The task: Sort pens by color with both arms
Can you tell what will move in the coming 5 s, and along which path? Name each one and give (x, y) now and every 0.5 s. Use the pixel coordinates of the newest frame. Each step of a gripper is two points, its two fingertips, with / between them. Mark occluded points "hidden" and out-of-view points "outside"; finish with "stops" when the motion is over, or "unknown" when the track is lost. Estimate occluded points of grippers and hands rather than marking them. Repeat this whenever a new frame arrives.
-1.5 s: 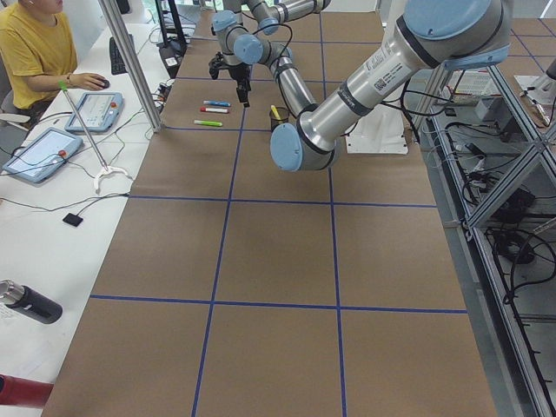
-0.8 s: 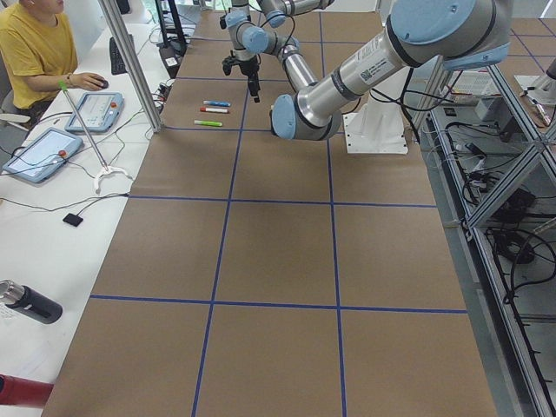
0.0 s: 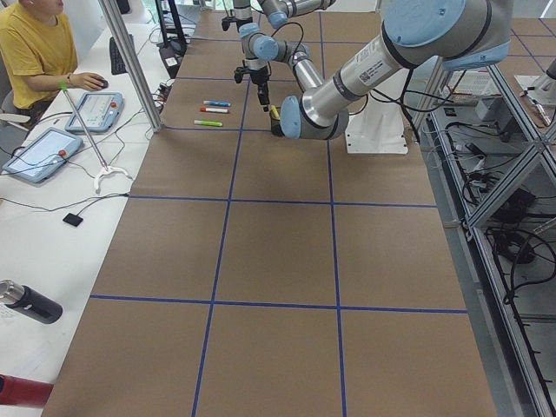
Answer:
yellow marker pen: (279, 118) (279, 118) (279, 118) (279, 118) (279, 115) (278, 106) (269, 99) (248, 94) (227, 89) (210, 88) (199, 98)
robot's left gripper: (266, 112)/(268, 104) (270, 111)/(271, 106) (272, 111)/(273, 106) (272, 110)/(273, 108) (273, 110)/(273, 108) (274, 103)/(274, 101) (267, 83)/(267, 81) (251, 68)/(252, 65) (229, 74)/(230, 71) (203, 80)/(204, 77) (192, 91)/(193, 87)

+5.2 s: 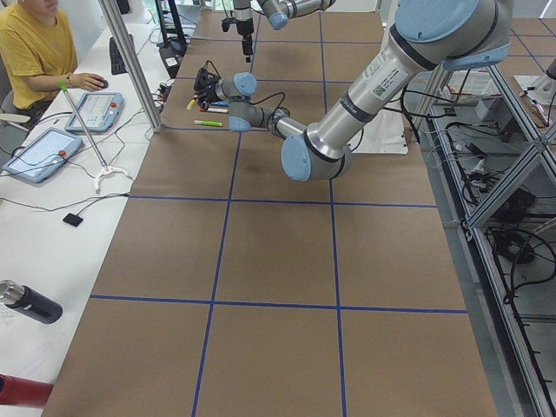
yellow marker pen: (195, 102) (201, 121) (206, 130) (210, 134) stops
robot's left gripper: (195, 98)/(196, 95) (202, 119)/(203, 116) (204, 120)/(205, 116) (204, 122)/(206, 113) (206, 123)/(210, 108) (212, 122)/(218, 108) (213, 131)/(223, 120) (183, 187)/(201, 173) (165, 268)/(187, 242) (200, 328)/(218, 296) (216, 328)/(227, 294)
robot's right gripper: (249, 62)/(251, 55) (250, 63)/(251, 56) (249, 64)/(251, 56) (249, 64)/(251, 56) (249, 64)/(251, 56) (246, 59)/(248, 51) (244, 43)/(244, 36) (255, 19)/(252, 11) (272, 4)/outside (280, 2)/outside (278, 1)/outside

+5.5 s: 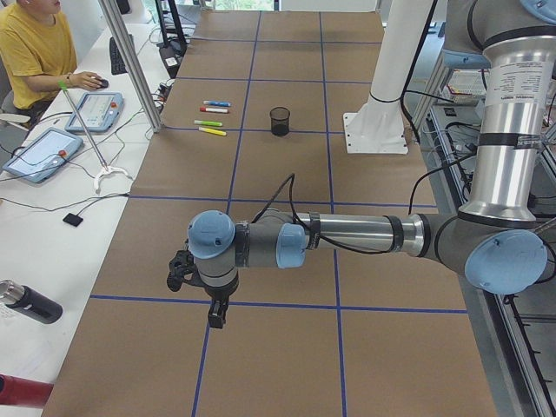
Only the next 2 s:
robot's left gripper: (221, 320)/(230, 286) (219, 314)/(228, 281) (216, 308)/(227, 275) stops

